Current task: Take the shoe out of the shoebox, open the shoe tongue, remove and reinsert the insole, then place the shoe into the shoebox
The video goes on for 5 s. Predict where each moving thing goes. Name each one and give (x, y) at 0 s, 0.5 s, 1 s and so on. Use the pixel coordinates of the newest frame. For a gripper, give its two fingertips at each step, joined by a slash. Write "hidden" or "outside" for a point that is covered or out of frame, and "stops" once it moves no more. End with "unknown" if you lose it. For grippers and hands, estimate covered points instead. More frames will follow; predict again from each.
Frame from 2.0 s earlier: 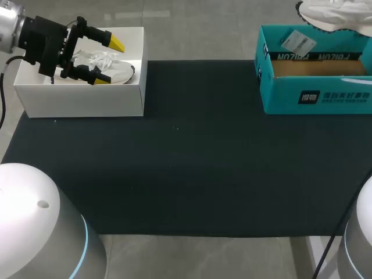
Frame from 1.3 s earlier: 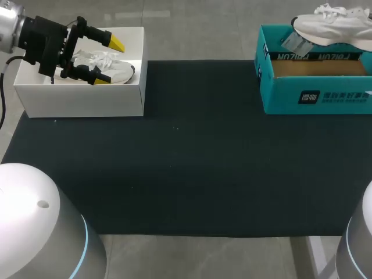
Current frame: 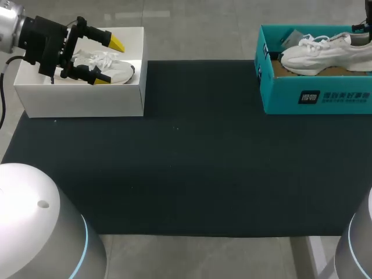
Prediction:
plain white sneaker: (328, 56) (329, 69) (328, 80) (327, 83) stops
robot's left gripper: (124, 52)/(112, 80) (124, 52)/(112, 80) (124, 52)/(112, 80) (124, 52)/(112, 80) (124, 52)/(112, 80) (124, 52)/(112, 80) (124, 52)/(112, 80) (124, 52)/(112, 80) (124, 52)/(112, 80) (108, 52)/(89, 72) (91, 43)/(65, 53)
robot's right gripper: outside outside outside (371, 88)/outside (367, 86)/outside (364, 67)/outside (361, 53)/outside (355, 63)/outside (353, 67)/outside stops

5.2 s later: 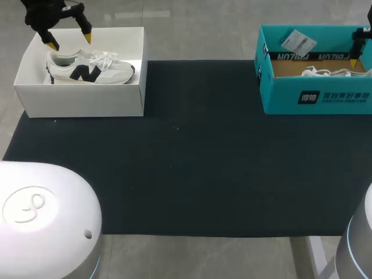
robot's left gripper: (89, 42)/(61, 49) (92, 40)/(62, 47) (79, 43)/(49, 45) (74, 53)/(46, 50) (70, 46)/(42, 44) (69, 44)/(42, 44) (65, 47)/(39, 45) (62, 50)/(37, 49) (55, 56)/(41, 56) (53, 60)/(44, 60) (56, 67)/(46, 67)

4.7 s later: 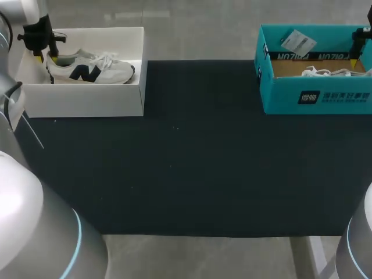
white sneaker with black N logo: (90, 70) (90, 70) (88, 59) (87, 49) (80, 32) (73, 16) (66, 1) (78, 1) (93, 6) (112, 17) (131, 28)
robot's left gripper: (54, 62)/(44, 62) (57, 69)/(47, 69) (52, 69)/(49, 69) (48, 56)/(45, 56) (39, 36)/(36, 36) (25, 5)/(21, 5) outside outside outside (62, 10)/(58, 10) (78, 29)/(74, 29)

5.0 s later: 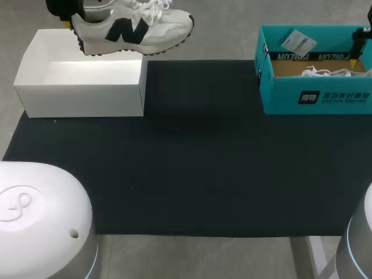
white sneaker with black N logo: (131, 28) (136, 29) (151, 39) (171, 48) (190, 74) (208, 101) (216, 131) (222, 151) (226, 158) (228, 158) (231, 159)
robot's left gripper: (78, 29)/(74, 29) (84, 29)/(80, 29) (96, 42)/(92, 42) (114, 54)/(109, 54) (138, 80)/(134, 80) (152, 101)/(148, 101) (162, 129)/(158, 128) (166, 148)/(163, 148) (178, 157)/(174, 157) (181, 164)/(178, 163) (182, 161)/(179, 161)

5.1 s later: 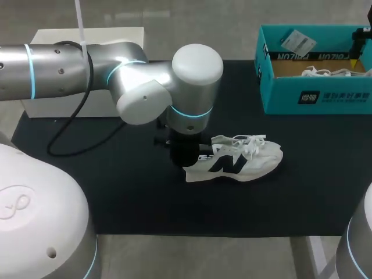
robot's left gripper: (181, 160)/(177, 160) (178, 163)/(175, 163) (179, 159)/(176, 159) (178, 160)/(174, 160) (186, 156)/(175, 156) (197, 127)/(169, 139) (193, 119)/(171, 140) (182, 112)/(169, 138) (169, 117)/(158, 137) (165, 111)/(158, 130) (160, 116)/(156, 137)

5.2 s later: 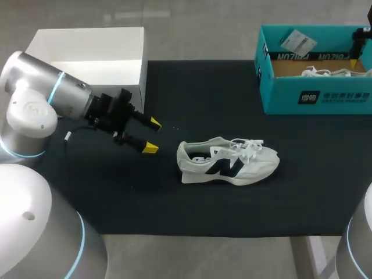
robot's left gripper: (159, 129)/(157, 148) (161, 142)/(162, 163) (173, 146)/(174, 168) (181, 152)/(181, 173) (188, 155)/(188, 176) (192, 156)/(193, 177) (195, 158)/(195, 178) (193, 156)/(192, 175) stops
robot's right gripper: (353, 67)/outside (353, 67)/outside (353, 67)/outside (353, 67)/outside (353, 67)/outside (353, 67)/outside (353, 67)/outside (353, 67)/outside (353, 67)/outside (353, 67)/outside (333, 70)/(364, 71)

